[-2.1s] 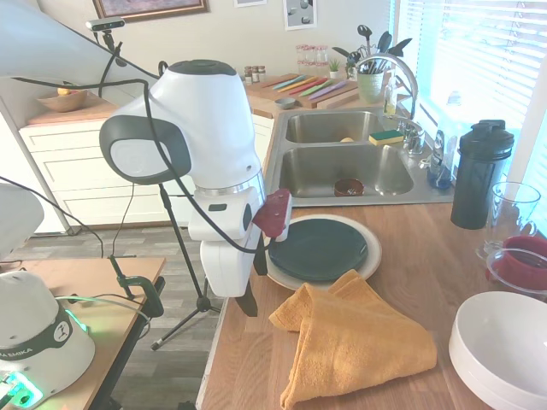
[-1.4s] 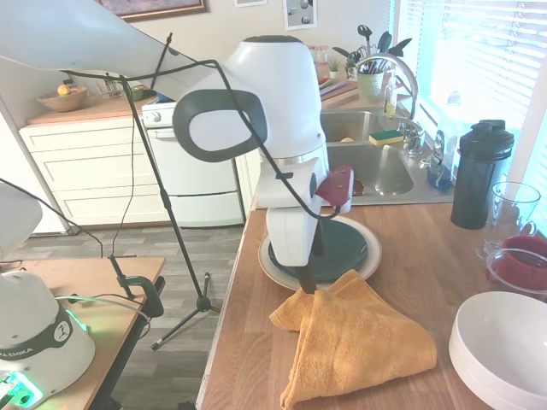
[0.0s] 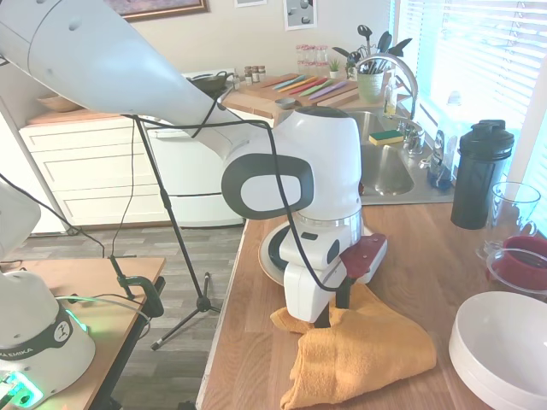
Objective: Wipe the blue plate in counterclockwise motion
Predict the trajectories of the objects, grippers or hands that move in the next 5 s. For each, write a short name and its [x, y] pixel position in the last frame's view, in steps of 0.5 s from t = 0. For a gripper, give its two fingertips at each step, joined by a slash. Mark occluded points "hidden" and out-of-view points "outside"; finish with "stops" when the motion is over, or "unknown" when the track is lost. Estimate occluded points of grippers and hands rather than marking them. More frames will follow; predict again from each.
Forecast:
orange towel: [352, 345] [352, 344] [351, 342] [343, 338] [326, 293] [305, 221] [289, 201] [290, 218] [303, 241] [307, 248] [300, 249]
gripper: [325, 337]/[341, 312] [330, 328]/[337, 317] [332, 318]/[333, 318] [324, 308]/[324, 307] [302, 242]/[302, 242] [281, 184]/[281, 183] [270, 166]/[270, 166] [278, 196]/[278, 196] [290, 225]/[290, 225] [306, 226]/[306, 226] [302, 212]/[302, 212]

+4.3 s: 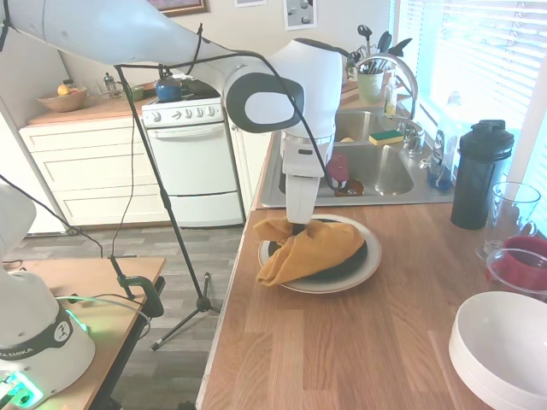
orange towel: [309, 248] [303, 249] [296, 250] [293, 250] [307, 242] [321, 234] [322, 243] [323, 252] [326, 258] [316, 243] [309, 214]
gripper: [300, 233]/[301, 233] [306, 215]/[306, 215] [286, 220]/[286, 220] [276, 245]/[276, 245] [311, 239]/[311, 238] [304, 215]/[304, 214] [279, 226]/[279, 226] [274, 250]/[274, 250] [298, 253]/[298, 252] [295, 224]/[295, 224] [292, 188]/[292, 188]

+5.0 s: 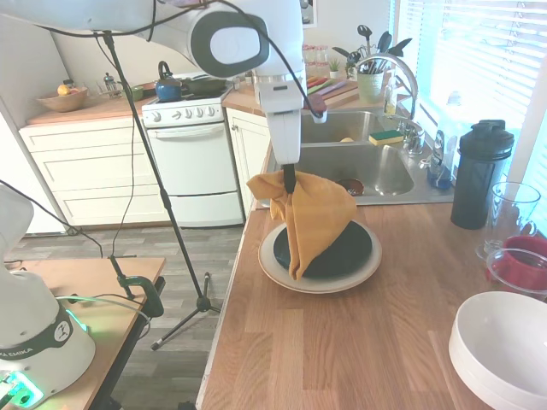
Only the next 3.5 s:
orange towel: [309, 214] [324, 188] [339, 161] [360, 161] [377, 181] [384, 204] [388, 214] [389, 216]
gripper: [292, 188]/[292, 188] [297, 136]/[297, 136] [321, 119]/[321, 119] [348, 132]/[348, 132] [371, 156]/[371, 156] [370, 184]/[370, 184] [368, 207]/[368, 206] [375, 203]/[374, 202]

